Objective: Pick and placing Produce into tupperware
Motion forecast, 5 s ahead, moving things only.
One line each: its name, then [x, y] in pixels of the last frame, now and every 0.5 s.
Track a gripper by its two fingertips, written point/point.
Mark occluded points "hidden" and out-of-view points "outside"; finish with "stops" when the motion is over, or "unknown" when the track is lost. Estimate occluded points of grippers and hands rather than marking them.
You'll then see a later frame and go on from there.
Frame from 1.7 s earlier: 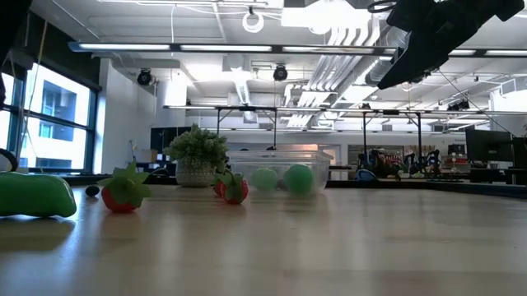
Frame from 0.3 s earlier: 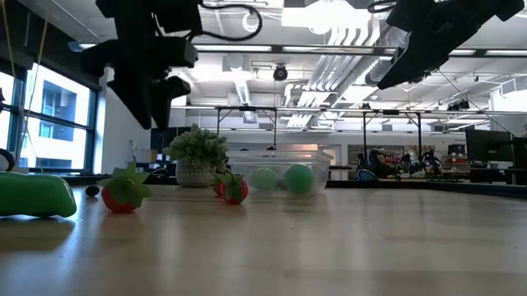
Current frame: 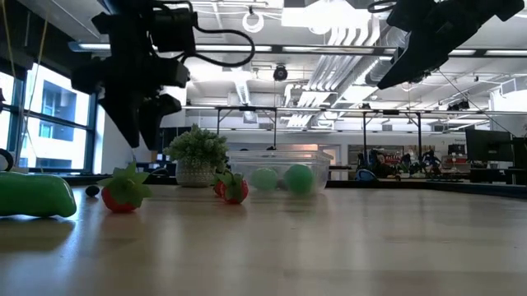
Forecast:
robot's left gripper: [150, 141]/[136, 138] [147, 157]/[131, 154] [144, 160]/[128, 158] [139, 174]/[123, 172] [143, 186]/[126, 186] [145, 187]/[124, 188] [155, 185]/[132, 187] [155, 185]/[132, 188] [154, 185]/[132, 187] [151, 186]/[135, 187] [156, 185]/[135, 187]

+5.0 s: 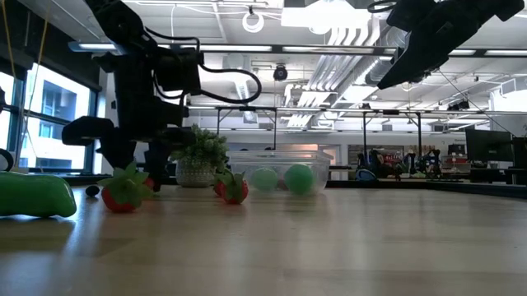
red toy strawberry: [145, 183] [146, 183] [146, 183] [199, 132] [264, 39] [287, 86] [285, 152] [283, 164] [283, 176] [282, 180] [282, 181]
robot's left gripper: [155, 185]/[134, 187] [158, 184]/[144, 185] [158, 184]/[143, 185] [202, 142]/[192, 142] [278, 23]/[275, 23] [300, 66]/[297, 66] [299, 150]/[295, 151] [296, 157]/[293, 158] [297, 157]/[292, 159] [294, 125]/[287, 122] [258, 84]/[251, 76]

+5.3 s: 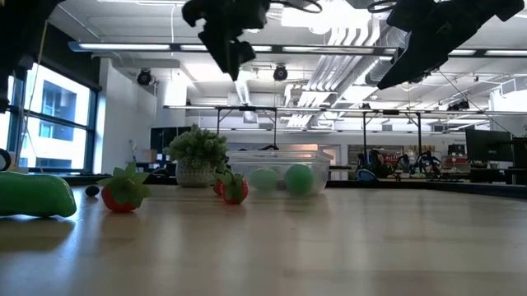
robot's left gripper: [234, 74]/[226, 66] [213, 61]/[204, 54] [148, 111]/[136, 105] [131, 141]/[108, 142] [121, 160]/[97, 159] [120, 185]/[95, 185] [125, 183]/[102, 183] [118, 184]/[100, 180] [134, 181]/[121, 177] [139, 181]/[127, 179] [139, 182]/[127, 180]

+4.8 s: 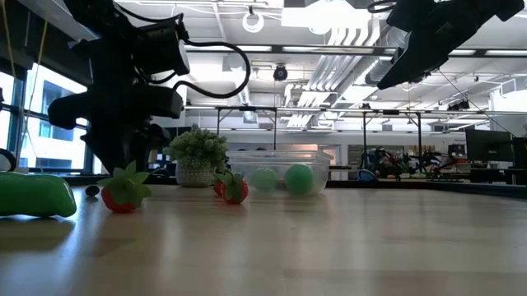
small dark berry: hidden hidden hidden hidden hidden hidden [281, 48] [284, 126] [281, 168] [281, 170] hidden
robot's left gripper: [140, 181]/[128, 180] [135, 190]/[124, 190] [136, 191]/[124, 191] [136, 191]/[129, 191] [149, 185]/[142, 185] [232, 108]/[228, 105] [285, 30]/[284, 28] [288, 127]/[287, 127] [283, 166]/[281, 167] [286, 165]/[283, 166] [280, 128]/[275, 125]

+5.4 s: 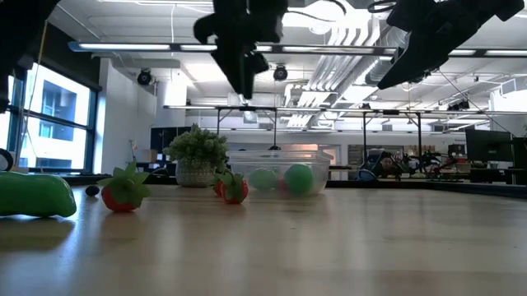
robot's left gripper: [249, 92]/[242, 87] [222, 104]/[216, 101] [204, 153]/[197, 154] [215, 155]/[208, 156] [224, 162]/[218, 163] [225, 174]/[218, 177] [231, 173]/[223, 176] [231, 181]/[224, 183] [234, 179]/[229, 181] stops

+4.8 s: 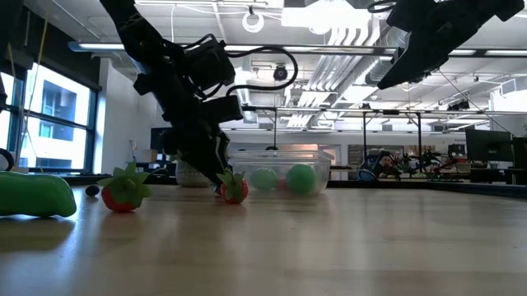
red toy strawberry: [227, 186] [227, 186] [221, 178] [276, 97] [295, 60] [289, 109] [281, 165] [281, 169] [281, 172] [281, 179] [281, 179]
robot's left gripper: [233, 179]/[230, 180] [233, 179]/[230, 179] [232, 173]/[227, 167] [279, 103]/[272, 91] [312, 32]/[307, 26] [293, 114]/[290, 115] [284, 155]/[280, 156] [286, 157]/[281, 157] [289, 155]/[282, 157] [274, 144]/[267, 142] [250, 57]/[235, 51]

